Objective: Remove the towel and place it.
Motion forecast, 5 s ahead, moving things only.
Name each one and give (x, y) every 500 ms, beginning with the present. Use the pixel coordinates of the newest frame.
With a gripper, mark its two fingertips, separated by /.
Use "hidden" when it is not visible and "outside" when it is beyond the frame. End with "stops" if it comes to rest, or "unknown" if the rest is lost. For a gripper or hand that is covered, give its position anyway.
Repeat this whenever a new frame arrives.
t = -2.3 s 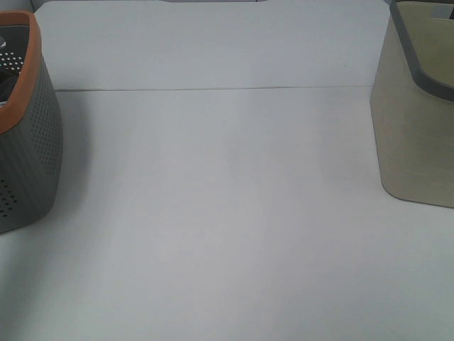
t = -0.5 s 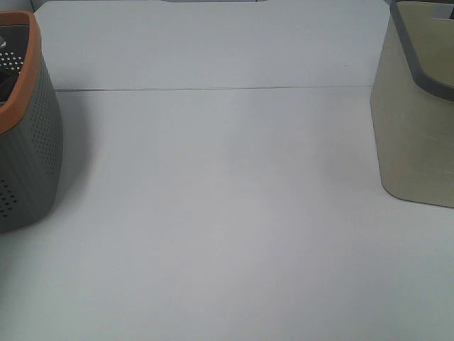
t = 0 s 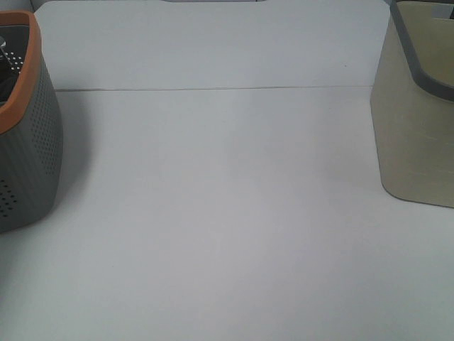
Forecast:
dark grey towel: (6, 87) (6, 87) (6, 87) (6, 87) (6, 87) (4, 87) (3, 90) (12, 83) (60, 44) (176, 66) (304, 91)
right gripper: outside outside outside outside outside outside outside outside outside (394, 73)/(435, 63) (346, 56)/(379, 45)

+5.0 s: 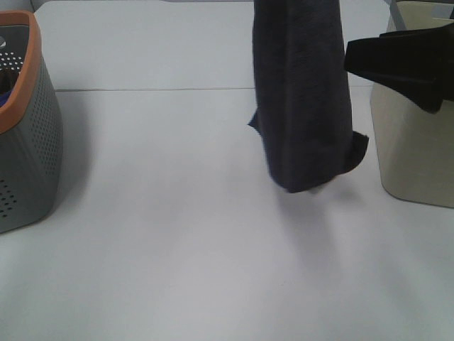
dark grey towel: (304, 91) (237, 85) (261, 86) (265, 88) (277, 89) (244, 86) (271, 88) (254, 90) (257, 101) (247, 103) (252, 104)
right gripper: (346, 56)/(379, 45) (327, 44)/(359, 37) (278, 94)/(308, 78) (230, 139)/(259, 111) (209, 143)/(241, 120) (228, 152)/(250, 131) (238, 125)/(262, 110) (246, 97)/(266, 84) (195, 132)/(222, 114) (183, 159)/(209, 139) (194, 169)/(216, 150)

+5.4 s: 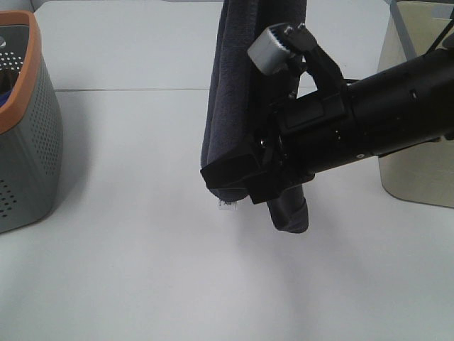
dark grey towel: (255, 105) (256, 106) (251, 107) (246, 107) (258, 104) (238, 59) (233, 38) (230, 44) (225, 46) (221, 51) (224, 109)
left gripper: outside outside outside outside outside outside outside outside outside (164, 34)/(169, 34) (161, 93)/(166, 92)
right gripper: (203, 178)/(221, 159) (229, 176)/(238, 167) (279, 172)/(286, 167) (332, 150)/(336, 147) (336, 63)/(339, 61) outside outside outside outside (285, 39)/(290, 41) (289, 116)/(294, 117)

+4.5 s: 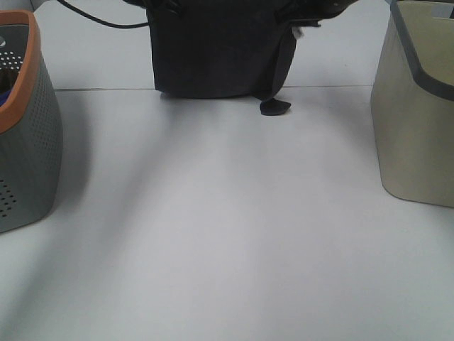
dark grey towel: (221, 47) (224, 105) (225, 129) (221, 148) (214, 170) stops
left gripper: (165, 30)/(169, 30) (161, 89)/(166, 88) (146, 137)/(152, 137) (128, 170)/(139, 172) (108, 194)/(127, 201) (115, 165)/(148, 176) (133, 110)/(177, 121) (104, 29)/(160, 36) outside outside outside
right gripper: (285, 34)/(289, 36) (289, 110)/(294, 112) (304, 156)/(310, 157) (305, 179)/(320, 179) (296, 193)/(325, 190) (292, 146)/(334, 144) (296, 70)/(349, 69) outside outside outside outside

